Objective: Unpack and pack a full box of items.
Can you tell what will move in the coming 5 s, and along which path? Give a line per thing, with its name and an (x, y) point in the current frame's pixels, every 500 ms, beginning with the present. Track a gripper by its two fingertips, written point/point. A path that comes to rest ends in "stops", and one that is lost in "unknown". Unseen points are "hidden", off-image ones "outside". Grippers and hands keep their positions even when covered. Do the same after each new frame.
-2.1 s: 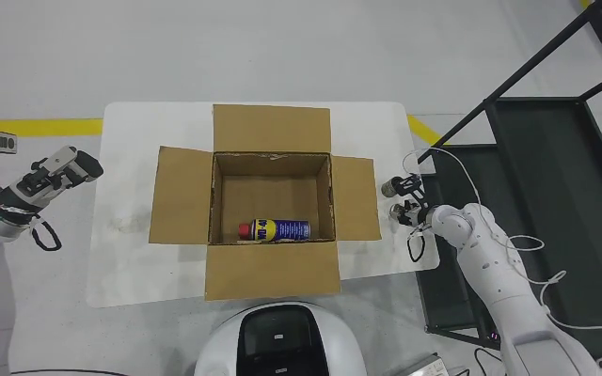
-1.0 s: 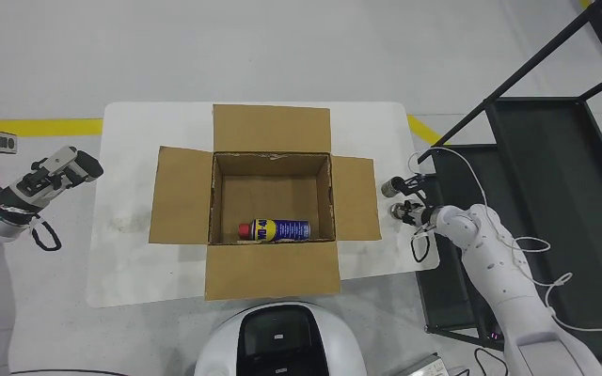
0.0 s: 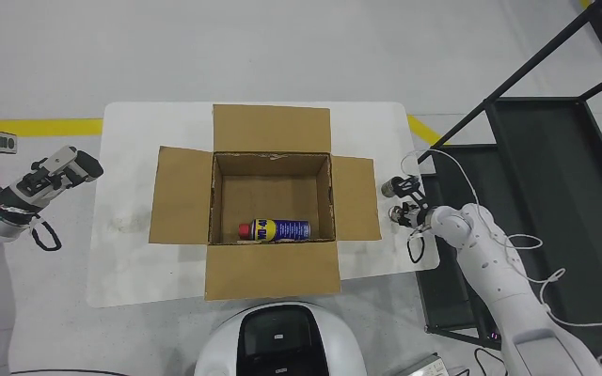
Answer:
silver metal flange: (396, 214) (398, 213) (404, 208) (395, 198) (355, 187) (323, 192) (293, 201) (292, 204) stops
robot's right gripper: (388, 217)/(400, 210) (393, 214)/(395, 212) (400, 207)/(401, 206) (407, 193)/(409, 192) (354, 181)/(356, 178) (307, 186)/(308, 183) (290, 202)/(291, 199) (289, 205)/(290, 202) (285, 218)/(293, 183) (304, 216)/(314, 177) (381, 188)/(407, 158)

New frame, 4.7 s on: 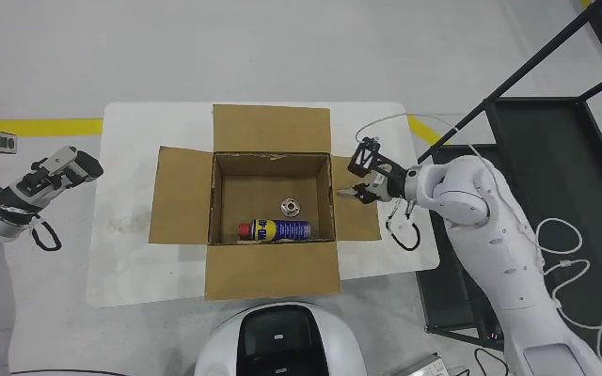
dark metal tube: hidden (393, 187) (393, 187) (393, 187) (392, 187) (391, 183) (395, 169) (373, 165) (313, 183) (277, 188) (269, 193)
robot's right gripper: (337, 198)/(354, 162) (392, 194)/(422, 165) (380, 201)/(411, 178) (374, 197)/(405, 180) (378, 195)/(398, 185) (381, 188)/(390, 183) (393, 172)/(403, 166) (369, 168)/(379, 156) (307, 194)/(313, 179) (274, 202)/(279, 187) (263, 207)/(267, 193)

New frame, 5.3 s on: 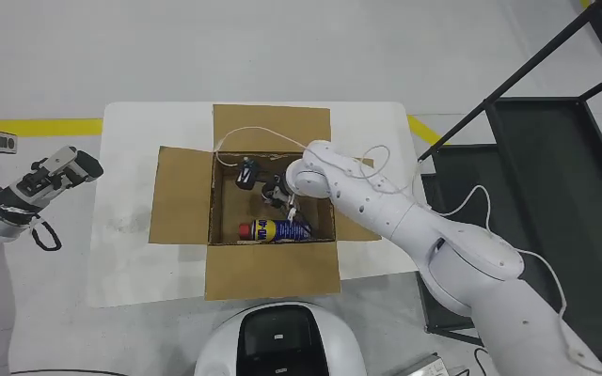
robot's left gripper: (99, 156)/(70, 150) (99, 156)/(70, 150) (115, 158)/(95, 146) (149, 156)/(151, 140) (181, 146)/(173, 139) (230, 164)/(236, 161) (229, 162)/(239, 159) (223, 159)/(232, 153) (221, 153)/(226, 146) (189, 133)/(187, 121) (189, 111)/(195, 103)
robot's right gripper: (267, 203)/(271, 190) (261, 211)/(273, 175) (276, 225)/(285, 175) (336, 218)/(345, 183) (387, 193)/(395, 179) (369, 206)/(381, 201) (357, 206)/(360, 189) (329, 243)/(328, 204) (317, 245)/(320, 209) (313, 245)/(309, 209) (357, 232)/(345, 221)

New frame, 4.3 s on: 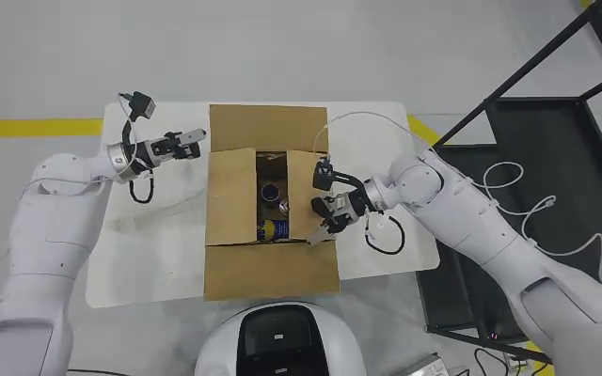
robot's left gripper: (203, 143)/(203, 133) (184, 113)/(186, 104) (195, 113)/(198, 101) (199, 112)/(212, 102) (212, 112)/(232, 103) (219, 110)/(225, 108) (226, 131)/(232, 144) (222, 154)/(228, 174) (226, 175)/(234, 199) (219, 170)/(224, 195) (200, 150)/(196, 171)
robot's right gripper: (311, 244)/(313, 208) (338, 247)/(328, 222) (357, 231)/(345, 221) (357, 227)/(353, 230) (346, 248)/(343, 261) (349, 254)/(335, 282) (356, 222)/(332, 251) (339, 206)/(326, 224) (337, 189)/(328, 204) (324, 176)/(326, 193) (324, 176)/(325, 192)

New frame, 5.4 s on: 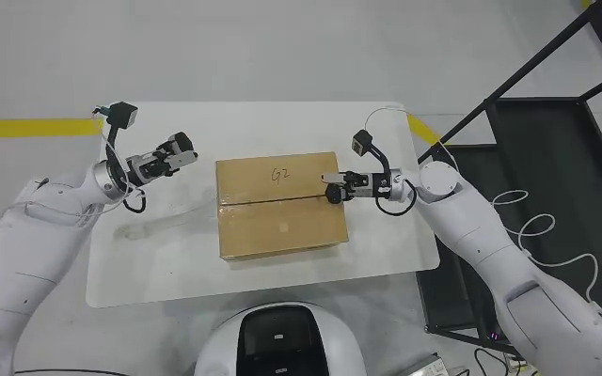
clear tape strip: (166, 223) (166, 223) (166, 223) (166, 223) (166, 223) (166, 223) (166, 223) (166, 223) (165, 222) (161, 219) (157, 210)
robot's left gripper: (196, 141)/(195, 157) (193, 167)/(188, 172) (193, 181)/(177, 182) (193, 184)/(175, 183) (196, 223)/(178, 226) (196, 224)/(177, 224) (200, 226)/(181, 216) (200, 224)/(180, 210) (192, 225)/(167, 214) (175, 216)/(168, 213) (170, 204)/(170, 204)

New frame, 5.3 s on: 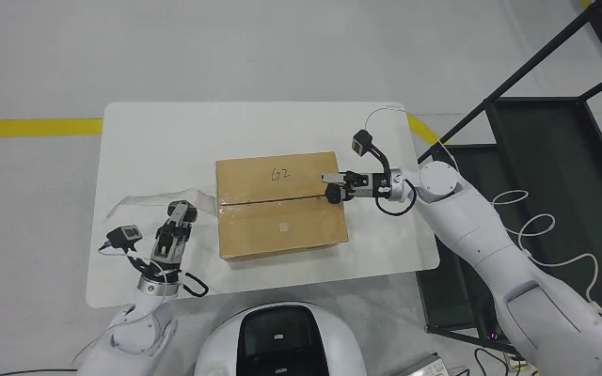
clear tape strip: (161, 201) (192, 199) (214, 199) (223, 202) (231, 206) (238, 206) (245, 205) (256, 198) (258, 194) stops
robot's left gripper: (185, 200)/(184, 200) (221, 199)/(221, 199) (246, 202)/(247, 202) (246, 202)/(257, 204) (249, 206)/(271, 218) (263, 205)/(290, 219) (274, 208)/(303, 228) (290, 207)/(322, 230) (283, 216)/(311, 250) (235, 225)/(262, 265) (166, 205)/(188, 231)
robot's right gripper: (324, 176)/(325, 192) (324, 176)/(325, 192) (324, 176)/(325, 192) (324, 176)/(325, 192) (324, 176)/(325, 192) (323, 174)/(324, 191) (339, 167)/(336, 187) (359, 153)/(349, 176) (377, 144)/(362, 168) (371, 147)/(356, 171) (368, 149)/(353, 173)

